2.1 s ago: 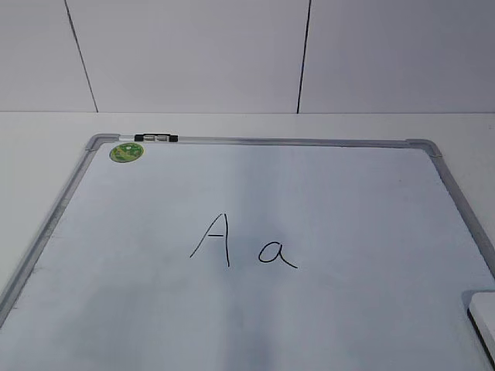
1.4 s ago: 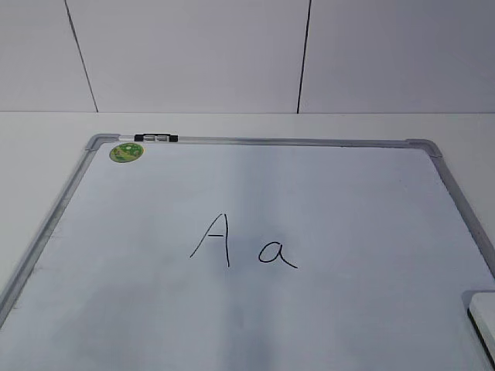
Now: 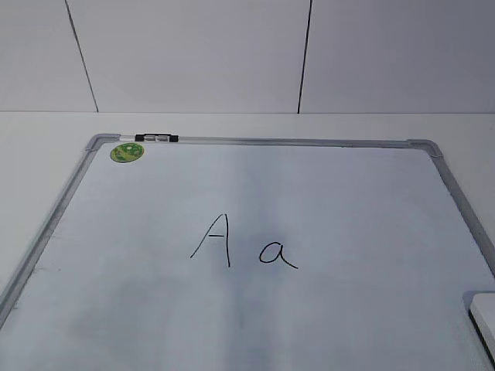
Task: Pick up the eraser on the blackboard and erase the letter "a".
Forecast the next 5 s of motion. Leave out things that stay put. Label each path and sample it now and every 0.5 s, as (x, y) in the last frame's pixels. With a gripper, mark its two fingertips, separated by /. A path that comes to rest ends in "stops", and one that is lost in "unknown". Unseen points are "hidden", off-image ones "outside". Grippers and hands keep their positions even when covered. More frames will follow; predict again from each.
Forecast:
right gripper: outside outside outside outside outside (493, 317)/(493, 309) (493, 347)/(493, 338) (493, 342)/(493, 333) (491, 346)/(493, 337) (490, 347)/(493, 338) (490, 355)/(493, 345)

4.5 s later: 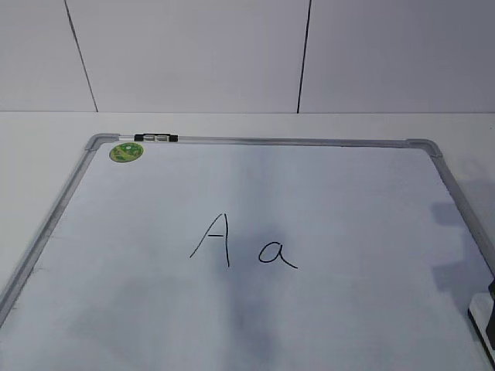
white board eraser: (493, 336) (493, 336) (493, 336) (493, 336) (493, 336) (493, 335) (493, 331) (493, 330) (491, 327) (490, 323) (489, 319)
right gripper: (490, 347)/(493, 338) (490, 355)/(493, 345) (489, 364)/(493, 352) (489, 365)/(493, 354) (488, 365)/(493, 352) (486, 361)/(493, 349) (479, 351)/(493, 340) (471, 348)/(493, 337) (458, 341)/(493, 329) (457, 335)/(493, 323) (458, 330)/(493, 317)

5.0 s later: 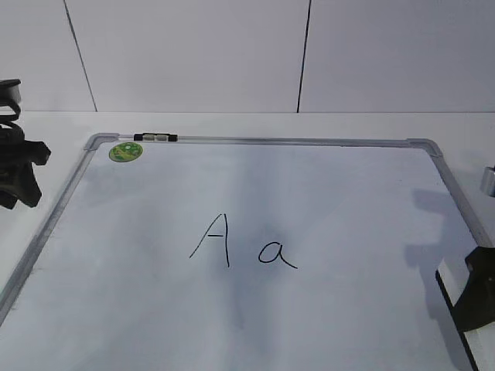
white board eraser: (489, 318) (489, 318) (489, 318) (489, 318) (489, 318) (489, 318) (489, 318) (489, 318) (489, 318) (488, 317) (482, 309)
left gripper: (34, 206)/(11, 208) (45, 210)/(24, 212) (51, 213)/(31, 215) (54, 218)/(33, 220) (55, 222)/(35, 224) (55, 223)/(35, 224) (55, 222)/(36, 224) (55, 222)/(41, 224) (54, 223)/(44, 223) stops
right gripper: (458, 329)/(493, 317) (458, 329)/(493, 317) (458, 329)/(493, 317) (458, 329)/(493, 317) (458, 329)/(493, 317) (458, 329)/(493, 317) (458, 330)/(493, 317) (458, 330)/(493, 318) (458, 330)/(493, 318) (457, 328)/(493, 316) (452, 317)/(493, 305)

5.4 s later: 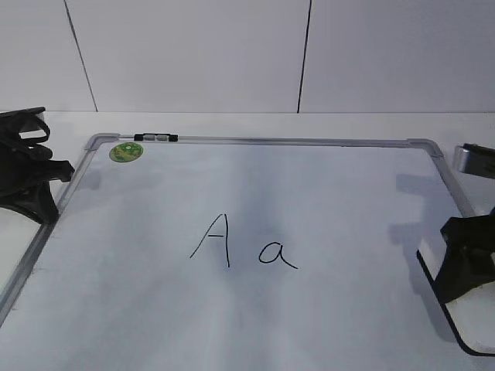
white board eraser: (471, 295) (428, 261) (381, 253) (339, 251) (322, 255) (317, 262) (311, 266) (301, 271) (316, 259) (313, 260) (301, 270)
right gripper: (440, 301)/(493, 288) (398, 271)/(466, 258) (353, 264)/(415, 245) (314, 262)/(371, 241) (298, 266)/(353, 246) (293, 271)/(348, 252) (286, 276)/(340, 255) (275, 282)/(328, 258) (292, 268)/(345, 247) (288, 271)/(340, 249) (275, 281)/(328, 257)

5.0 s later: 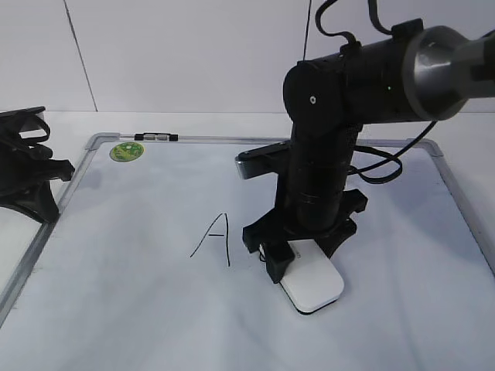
white board eraser: (301, 270) (307, 265) (314, 261) (321, 257) (330, 220) (370, 153) (417, 110) (448, 95) (468, 88) (456, 103) (462, 148)
right gripper: (275, 281)/(328, 257) (282, 277)/(334, 252) (288, 273)/(340, 248) (294, 268)/(346, 244) (304, 231)/(357, 209) (342, 163)/(402, 147) (386, 120)/(453, 109) (415, 106)/(480, 96) (435, 101)/(492, 92) (424, 117)/(493, 107) (432, 161)/(493, 153)

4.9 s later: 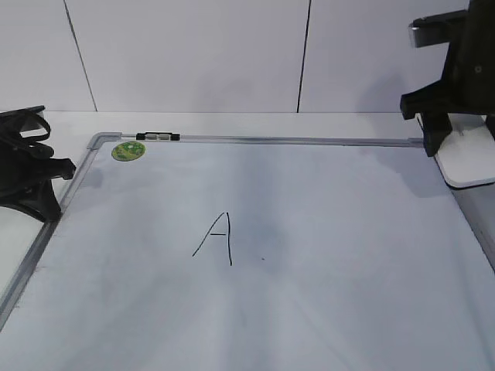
white board eraser: (460, 141) (470, 181) (472, 199) (473, 212) (473, 224) (467, 228) (461, 234) (463, 235) (465, 235) (468, 236) (471, 237)
right gripper: (430, 155)/(493, 147) (440, 193)/(493, 186) (442, 209)/(493, 204) (441, 221)/(493, 216) (441, 232)/(493, 229) (435, 236)/(493, 233) (432, 242)/(493, 239) (434, 243)/(493, 239) (436, 243)/(493, 239) (439, 244)/(493, 240) (442, 245)/(493, 240)

